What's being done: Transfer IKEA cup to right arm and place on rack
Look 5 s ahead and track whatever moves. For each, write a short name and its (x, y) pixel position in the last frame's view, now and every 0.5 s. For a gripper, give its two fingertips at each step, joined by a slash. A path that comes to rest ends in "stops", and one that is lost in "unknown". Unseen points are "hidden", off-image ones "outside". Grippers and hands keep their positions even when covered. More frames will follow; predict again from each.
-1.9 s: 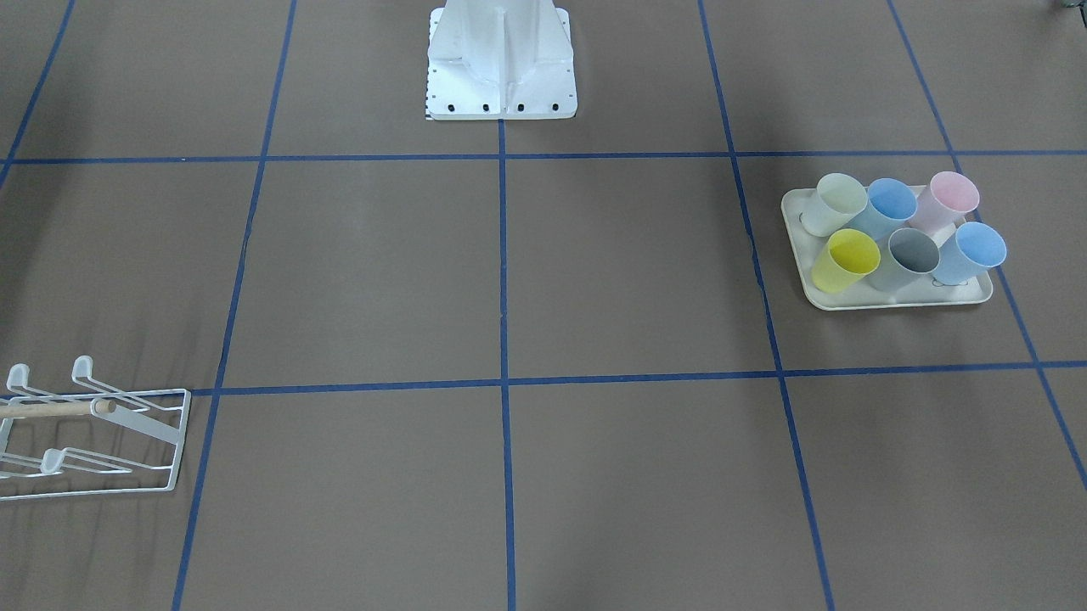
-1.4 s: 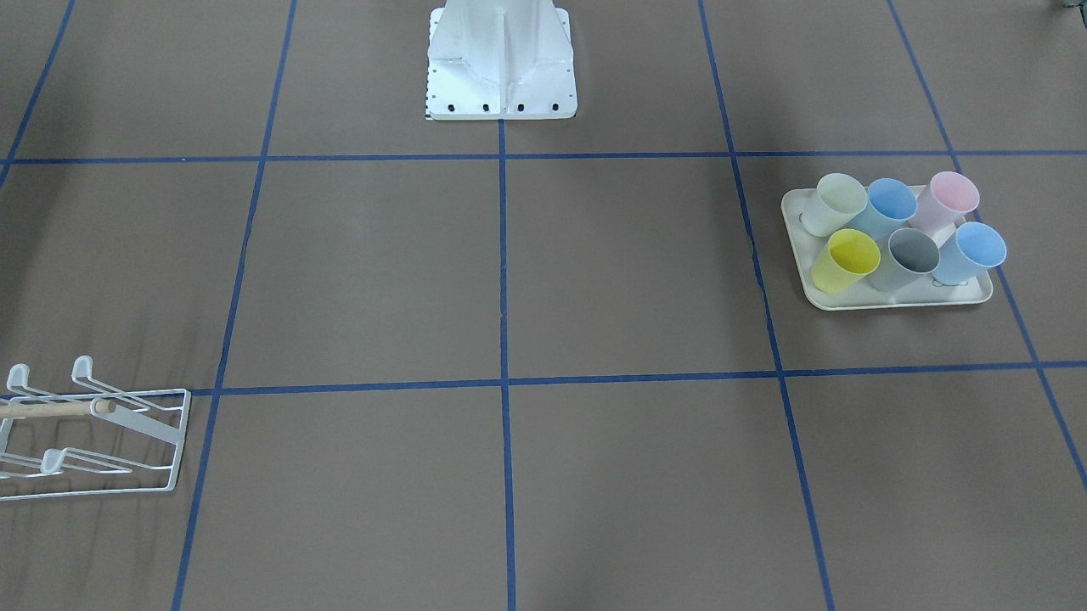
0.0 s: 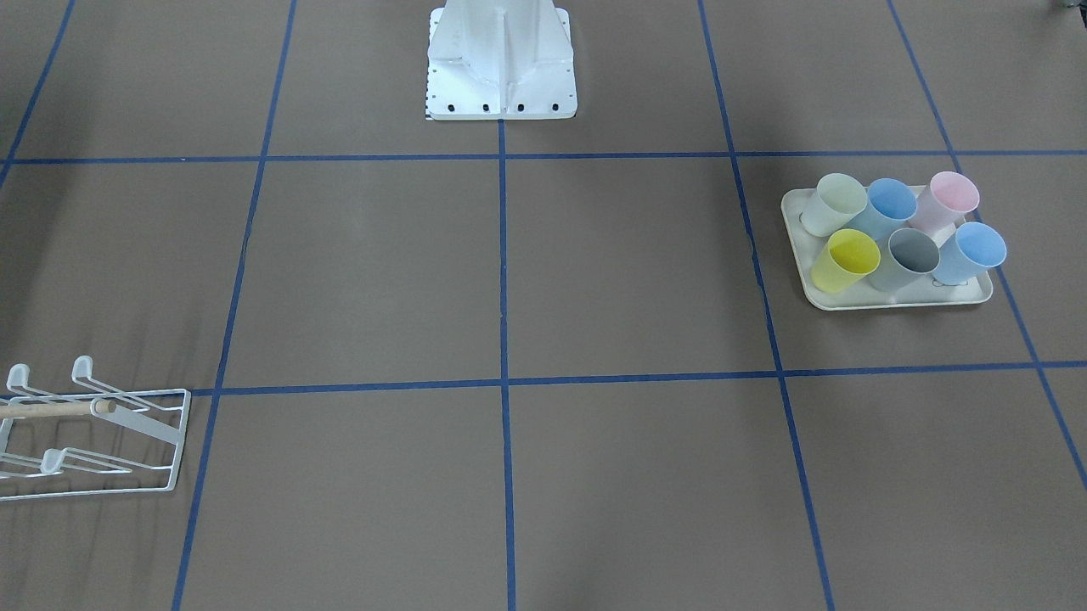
light blue cup: (970, 253) (970, 253) (970, 253) (970, 253) (970, 253) (970, 253) (969, 253) (966, 252) (963, 250) (966, 250) (1024, 252)
robot's left gripper: outside outside outside outside outside/(1085, 223) outside/(1022, 229) (1048, 257)/(986, 238) (1026, 262)/(977, 246) (997, 261)/(976, 254) (983, 259)/(981, 258) (1060, 274)/(1058, 273)
robot's right gripper: outside outside outside outside outside (59, 237)/outside (103, 226)/(40, 259) (110, 222)/(48, 257) (111, 221)/(49, 256) (113, 220)/(51, 255) (156, 222)/(95, 268)

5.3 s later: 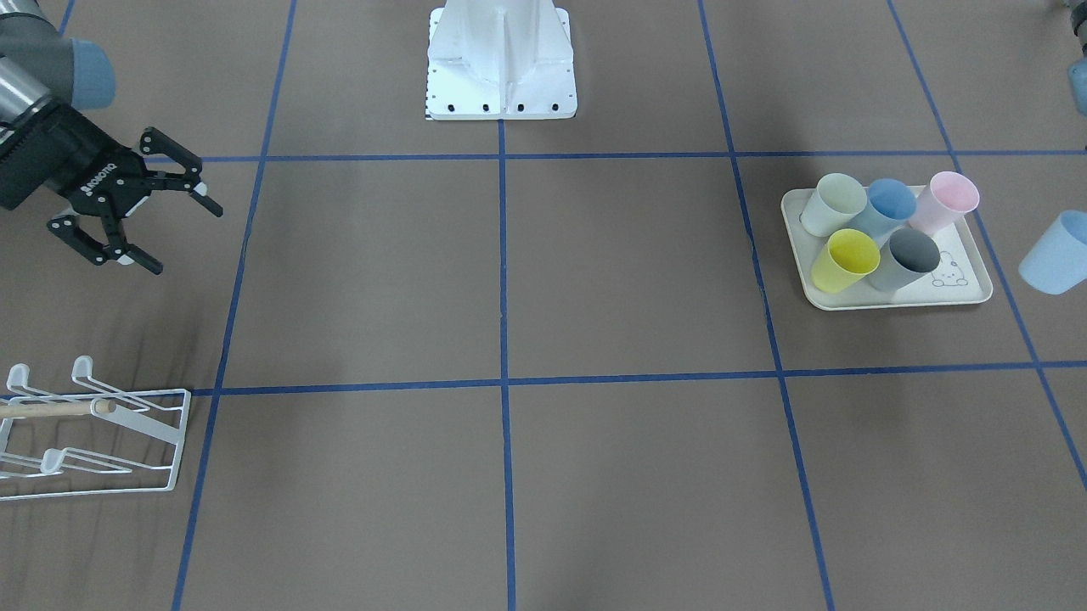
light blue cup: (1056, 253) (919, 215) (782, 178) (637, 177) (575, 170) (555, 160) (538, 151) (535, 152) stops
robot's left gripper: outside (1036, 214)/(1034, 212) (827, 195)/(826, 194) (650, 186)/(649, 185) (596, 179)/(595, 178) (579, 168)/(577, 167) (569, 164)/(568, 163) (561, 164)/(560, 163) (560, 165)/(558, 164) (560, 165)/(558, 164) (569, 167)/(545, 147)
robot's right gripper: (221, 216)/(165, 268) (366, 228)/(309, 283) (440, 211)/(395, 264) (510, 179)/(481, 231) (526, 151)/(503, 203) (527, 149)/(504, 202) (528, 148)/(504, 202) (528, 148)/(505, 201) (528, 153)/(508, 199) stops

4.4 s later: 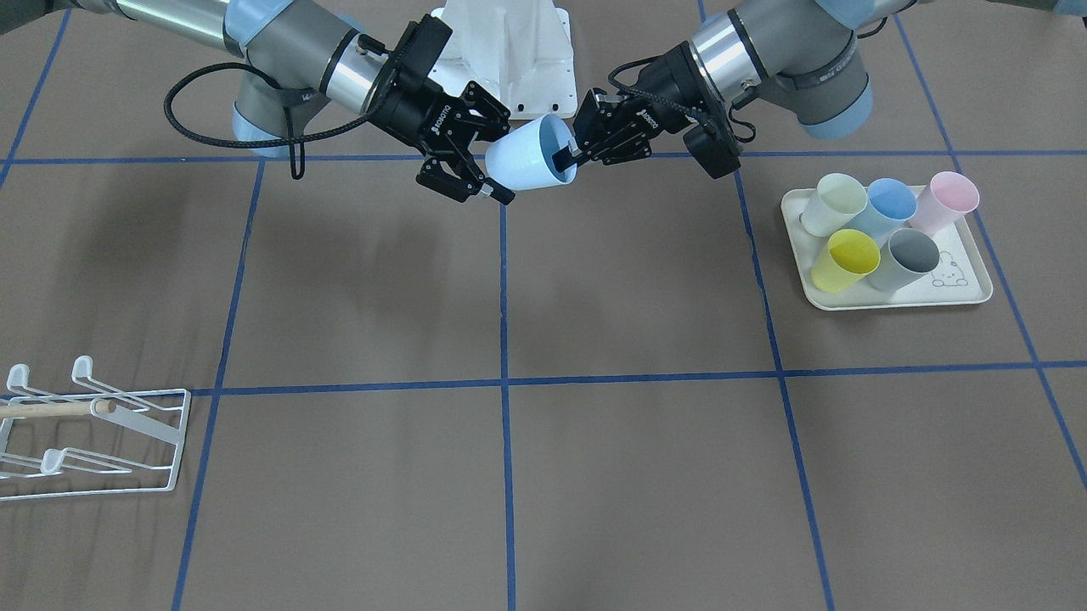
light blue cup: (530, 154) (528, 156) (526, 157) (446, 210) (287, 315) (128, 420) hidden hidden hidden hidden hidden
robot's left gripper: (560, 165)/(558, 164) (568, 167)/(546, 149) (611, 189)/(571, 155) (730, 227)/(689, 194) (769, 233)/(726, 200) stops
robot's right gripper: (529, 158)/(511, 197) (528, 159)/(510, 197) (525, 159)/(508, 197) (498, 213)/(473, 251) (365, 321)/(325, 359) (132, 393)/(81, 444) outside outside outside outside outside

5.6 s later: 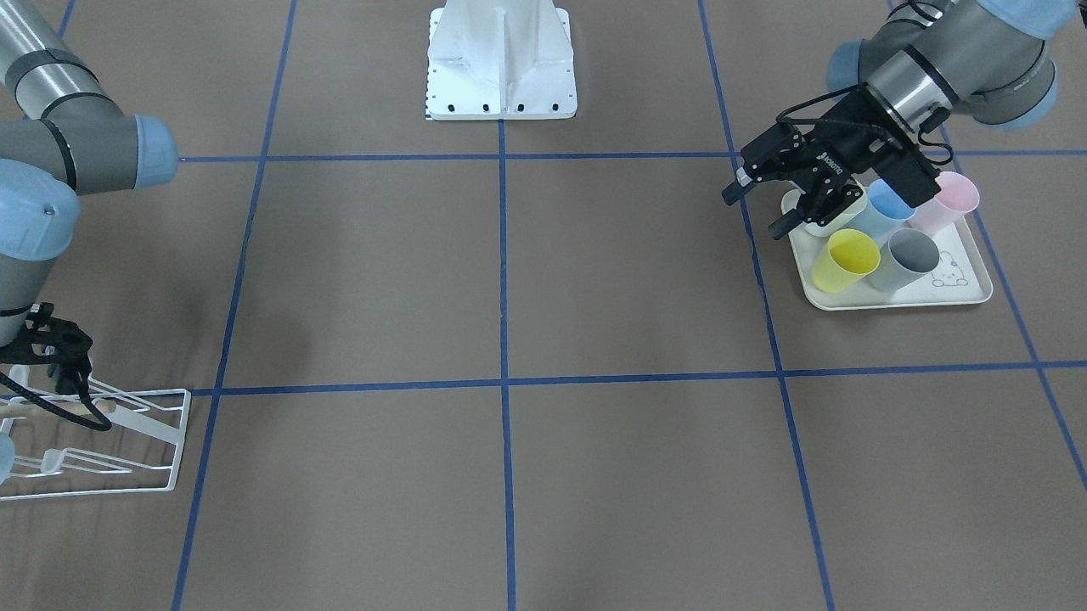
light blue cup: (0, 460) (18, 461) (27, 462) stops
robot's left gripper: (770, 232)/(728, 199) (769, 233)/(726, 199) (771, 232)/(728, 199) (776, 234)/(732, 200) (836, 254)/(782, 219) (940, 268)/(874, 237) (990, 266)/(920, 242) (1024, 288)/(953, 273) (998, 296)/(935, 280) (954, 278)/(897, 259) (958, 270)/(901, 252)
robot's right gripper: outside outside outside outside (127, 350)/(68, 404) (295, 283)/(226, 327) (394, 241)/(333, 282) (417, 226)/(358, 266) (420, 225)/(361, 265) stops

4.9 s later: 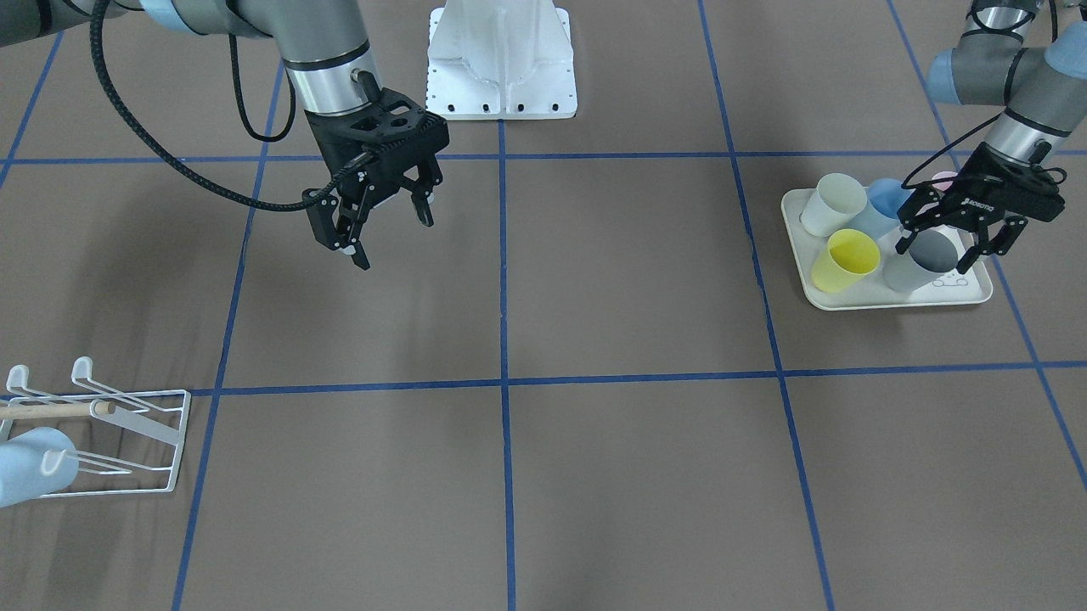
grey cup: (921, 261) (917, 260) (915, 260) (914, 260) (914, 260) (914, 260) (914, 260) (912, 260) (919, 262) (965, 264) (912, 240)
robot's left gripper: (957, 271)/(900, 253) (951, 265)/(897, 245) (977, 269)/(920, 250) (1000, 276)/(940, 258) (997, 274)/(942, 258) (977, 273)/(937, 260) (961, 272)/(928, 260) (948, 268)/(936, 264) (944, 268)/(942, 268) (1013, 273)/(1012, 273) (1010, 235)/(1009, 235)
robot's right gripper: (423, 225)/(365, 264) (425, 225)/(369, 263) (426, 228)/(370, 265) (426, 229)/(371, 267) (425, 230)/(370, 268) (423, 238)/(367, 274) (424, 239)/(369, 275) (425, 238)/(370, 275) (427, 238)/(371, 274) (450, 237)/(396, 276) (479, 241)/(426, 280)

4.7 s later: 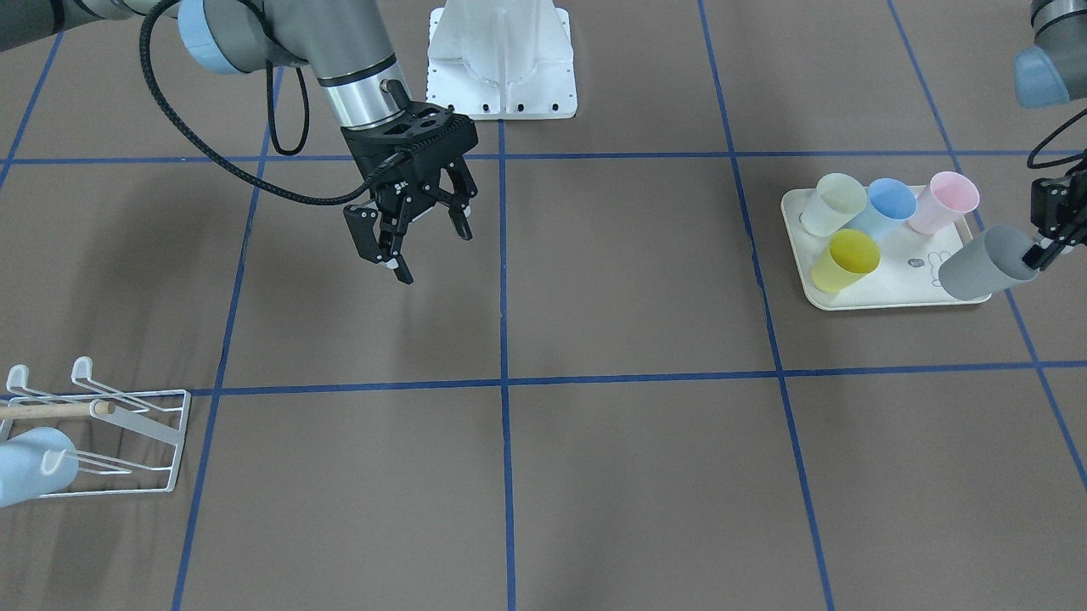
grey cup: (987, 265) (849, 219) (731, 182) (653, 163) (582, 147) (578, 155) (576, 164) (576, 170) stops
robot's left gripper: (1034, 264)/(1033, 263) (936, 208)/(936, 207) (736, 182)/(736, 182) (639, 156)/(639, 156) (625, 151)/(625, 151) (622, 158)/(622, 158) (617, 167)/(616, 167) (615, 176)/(615, 175) stops
robot's right gripper: (464, 239)/(411, 279) (493, 234)/(441, 273) (524, 215)/(478, 255) (556, 178)/(521, 225) (552, 179)/(522, 226) (554, 173)/(525, 220) (556, 170)/(526, 217) (559, 166)/(530, 213) (564, 161)/(536, 208) stops

